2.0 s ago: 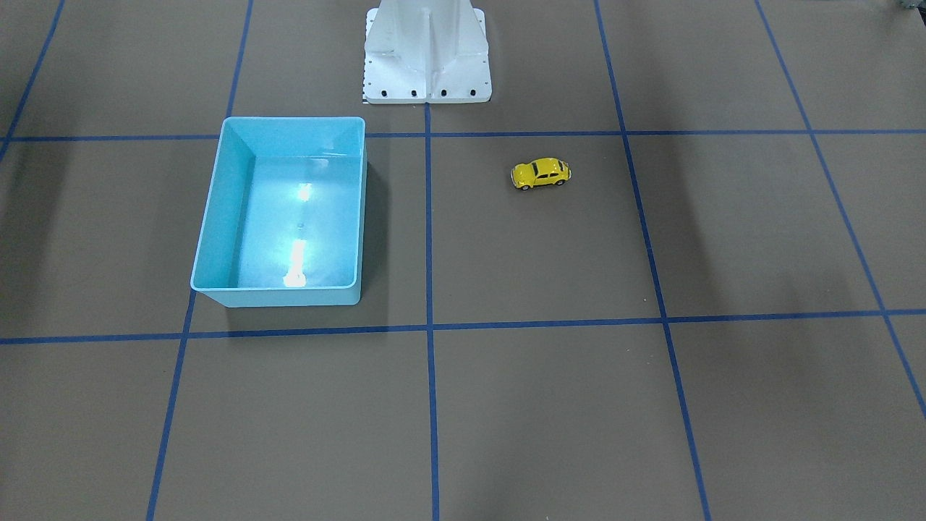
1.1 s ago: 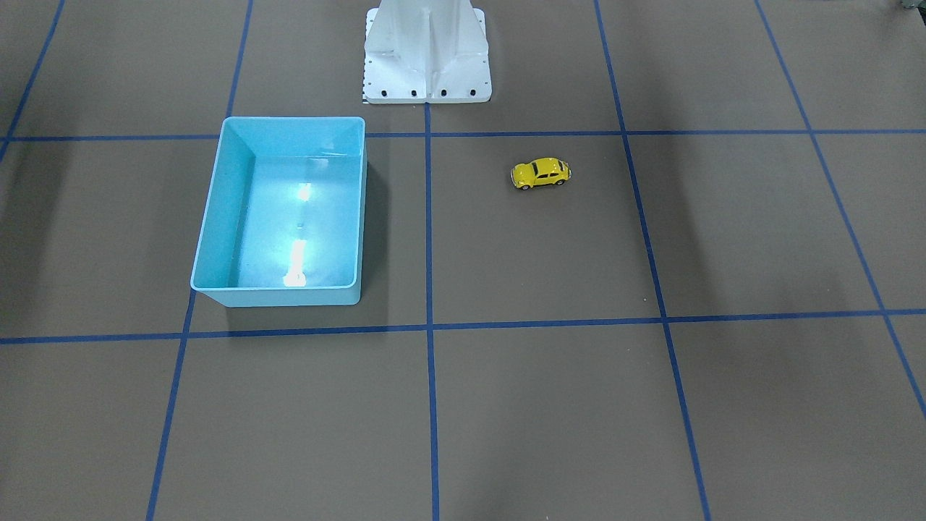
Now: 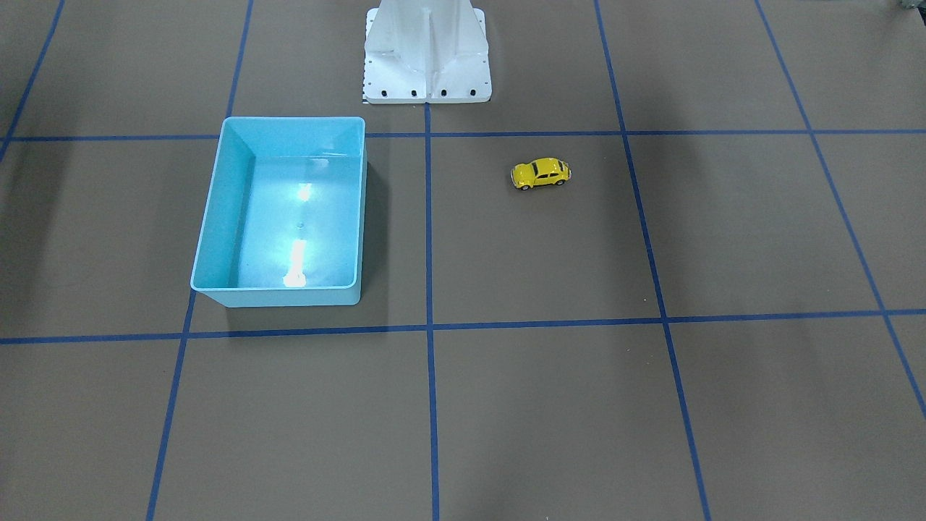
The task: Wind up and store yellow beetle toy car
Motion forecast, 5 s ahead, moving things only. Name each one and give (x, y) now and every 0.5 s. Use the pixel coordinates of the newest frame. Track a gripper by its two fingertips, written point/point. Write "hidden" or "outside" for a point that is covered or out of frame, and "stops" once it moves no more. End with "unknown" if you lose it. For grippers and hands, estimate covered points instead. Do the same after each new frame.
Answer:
robot's left gripper: outside/(904, 175) (849, 213)/(792, 185) (720, 218)/(674, 178) (655, 207)/(613, 167) (611, 192)/(582, 151) (555, 166)/(538, 125) (534, 165)/(522, 125) (527, 181)/(517, 144) (525, 187)/(515, 150) (525, 191)/(515, 155) (526, 193)/(517, 159)

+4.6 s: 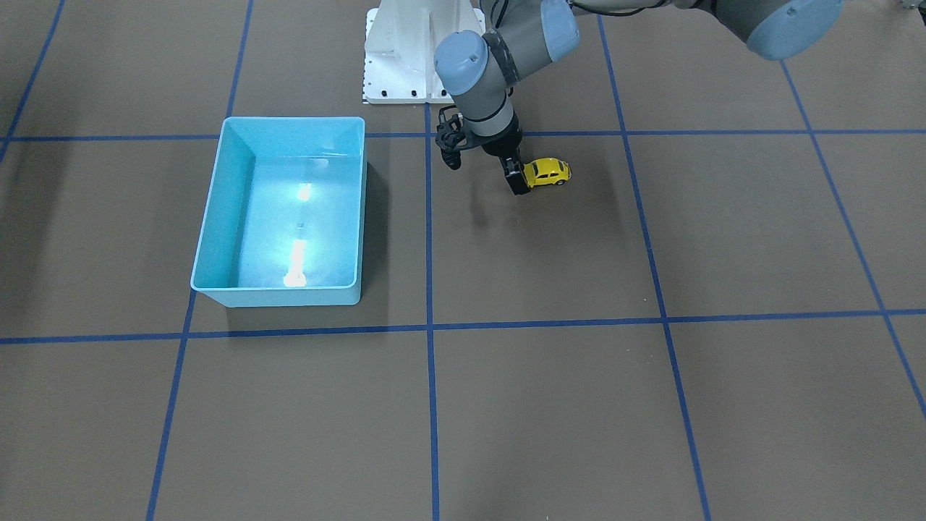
yellow beetle toy car: (541, 174) (541, 174) (541, 174) (542, 174) (559, 187) (587, 214) (590, 217) (602, 221) (616, 226) (623, 228) (627, 230)
robot's left gripper: (524, 192)/(515, 156) (526, 193)/(518, 159) (529, 190)/(520, 158) (524, 187)/(519, 167) (543, 204)/(535, 183) (570, 231)/(563, 208) (575, 233)/(569, 209) (592, 238)/(588, 214) (606, 239)/(603, 216) stops

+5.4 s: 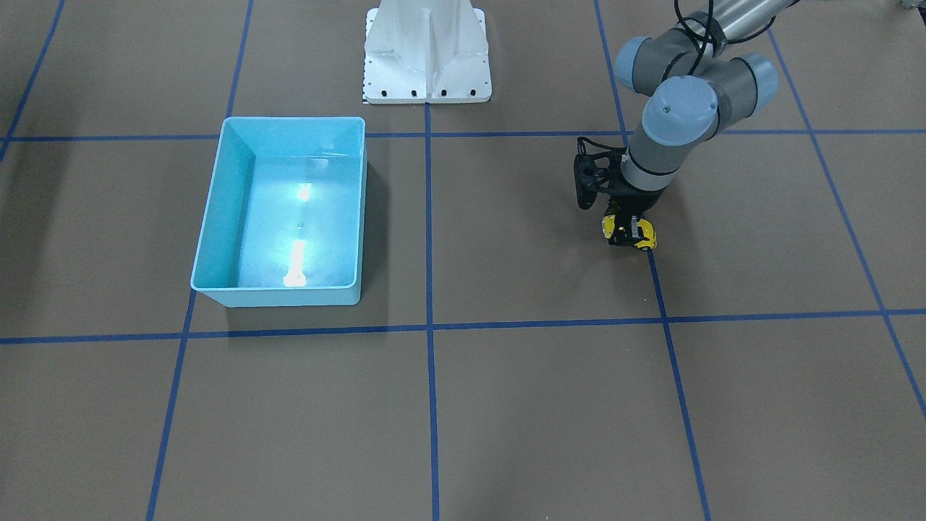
yellow beetle toy car: (629, 232) (632, 232) (636, 231) (645, 230) (653, 228) (661, 226) (667, 224) (673, 223) (679, 223) (686, 224) (692, 225)
robot's left gripper: (613, 243)/(609, 220) (616, 243)/(612, 220) (619, 243)/(615, 220) (627, 242)/(624, 220) (634, 241)/(631, 219) (640, 239)/(637, 217) (647, 236)/(643, 214) (654, 235)/(650, 213) (662, 236)/(658, 214) (670, 237)/(665, 215) (675, 237)/(670, 215)

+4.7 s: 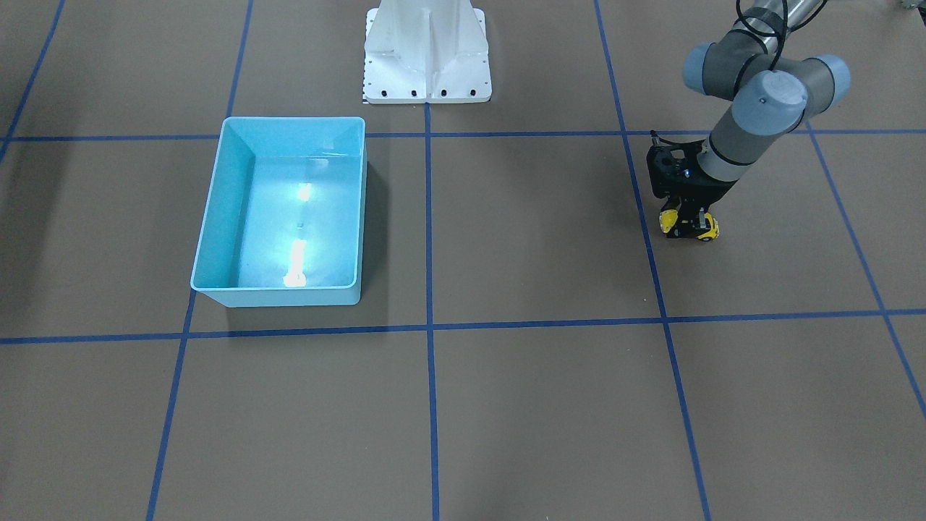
yellow beetle toy car: (689, 224) (694, 225) (700, 226) (708, 226) (712, 226) (717, 227) (686, 225) (631, 221) (574, 218) (517, 214) (477, 211)
robot's left gripper: (672, 236)/(668, 215) (676, 238)/(671, 216) (681, 238)/(676, 217) (688, 238)/(683, 216) (694, 238)/(689, 216) (696, 239)/(691, 218) (703, 245)/(696, 215) (707, 249)/(697, 209) (707, 249)/(697, 209) (707, 249)/(697, 209) (717, 249)/(704, 210)

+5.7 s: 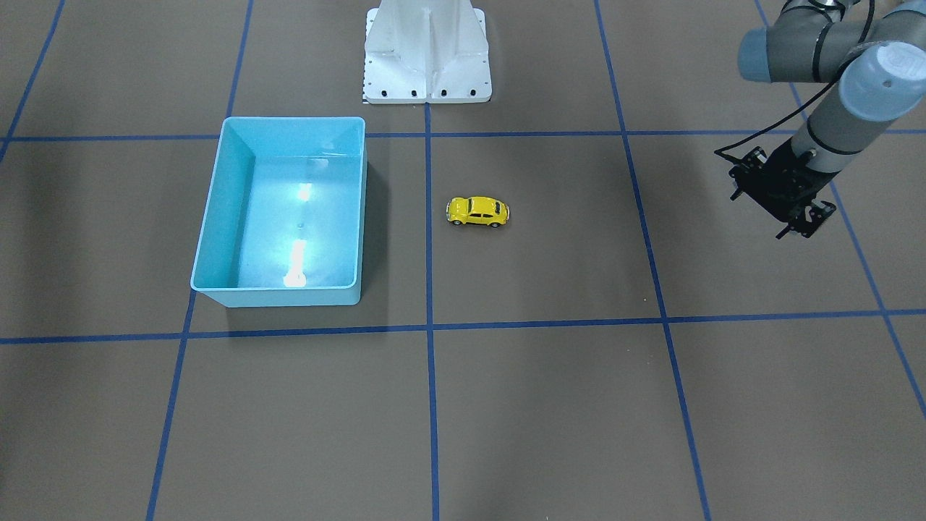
robot's left gripper: (800, 233)/(752, 201) (906, 223)/(846, 201) outside outside outside outside outside outside outside stops
robot's right gripper: outside (13, 211)/outside (212, 193)/(147, 238) (331, 160)/(293, 210) (400, 149)/(381, 198) (440, 178)/(429, 225) (453, 168)/(444, 215) (463, 154)/(457, 199) (475, 176)/(470, 220) (478, 178)/(473, 221) (480, 188)/(475, 230)

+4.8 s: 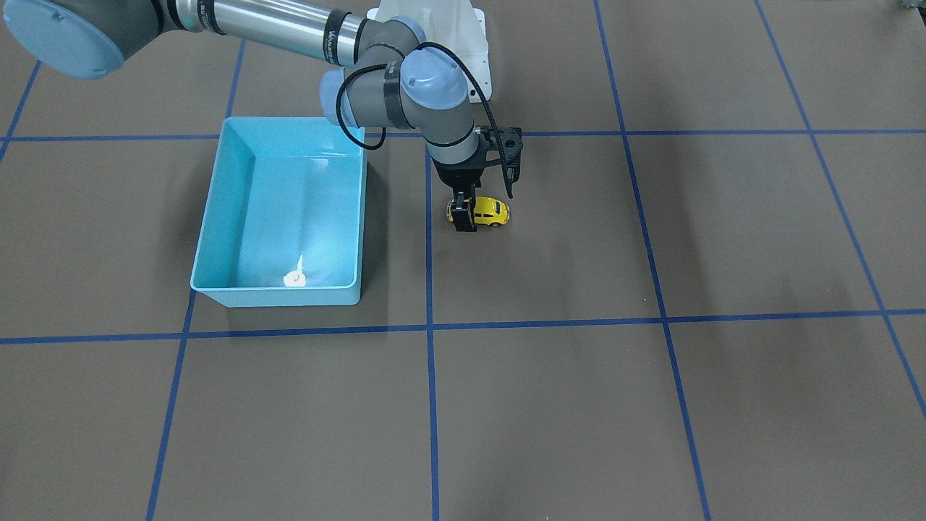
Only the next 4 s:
yellow beetle toy car: (477, 211) (477, 211) (475, 206) (472, 198) (469, 190) (392, 196) (312, 204) (278, 212) (284, 222)
robot's right gripper: (479, 187)/(475, 228) (481, 189)/(477, 230) (485, 203)/(483, 223) (501, 191)/(500, 209) (482, 171)/(478, 192) (326, 181)/(320, 204) (269, 180)/(266, 201) (280, 204)/(280, 224) (290, 210)/(289, 230)

